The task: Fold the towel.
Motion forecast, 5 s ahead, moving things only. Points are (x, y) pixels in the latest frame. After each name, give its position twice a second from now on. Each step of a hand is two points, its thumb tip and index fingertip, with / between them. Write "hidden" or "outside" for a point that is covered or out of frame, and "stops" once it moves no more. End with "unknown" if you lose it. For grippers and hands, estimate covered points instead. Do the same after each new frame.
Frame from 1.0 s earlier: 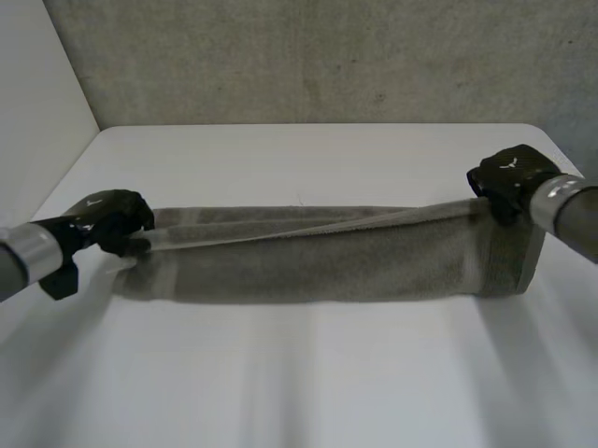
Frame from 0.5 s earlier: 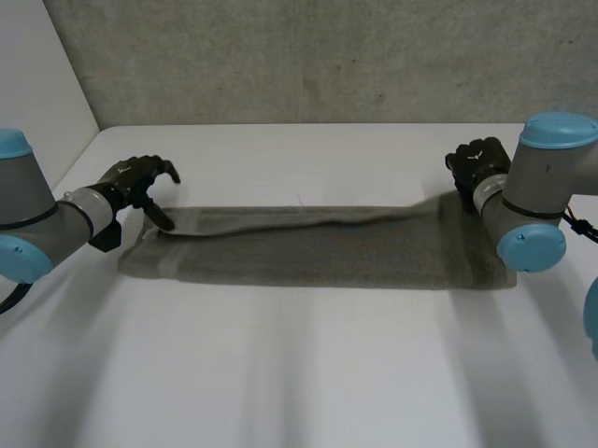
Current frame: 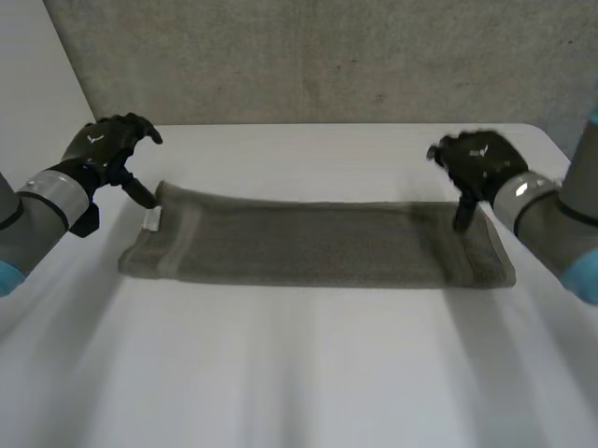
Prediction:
grey towel: (317, 242) (317, 244) (321, 241) (354, 250) (306, 251) (300, 254) (306, 254) (311, 258) (312, 257) (320, 262) (288, 267)
left hand: (152, 204)/(160, 142) (142, 245)/(159, 187) (147, 246)/(162, 186) (147, 242)/(160, 180) (159, 245)/(172, 182) (204, 264)/(225, 202) (227, 276)/(250, 213) (227, 259)/(246, 189) (230, 270)/(247, 204) (228, 275)/(243, 208) (221, 272)/(233, 205)
right hand: (459, 230)/(430, 157) (491, 294)/(465, 239) (509, 274)/(495, 246) (507, 215)/(489, 182) (314, 242)/(287, 200) (395, 303)/(363, 241) (413, 297)/(397, 268) (425, 301)/(410, 273) (411, 301)/(398, 273) (397, 298)/(383, 269) (270, 301)/(244, 254)

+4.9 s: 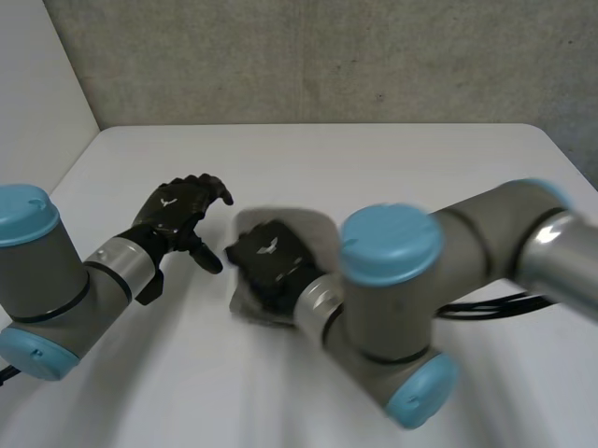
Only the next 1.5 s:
grey towel: (290, 265) (282, 274) stops
left hand: (219, 270)/(231, 203) (229, 282)/(243, 216) (241, 299)/(260, 236) (228, 216)/(240, 141)
right hand: (257, 300)/(232, 259) (320, 305)/(293, 233) (336, 311)/(310, 236) (404, 209)/(399, 112)

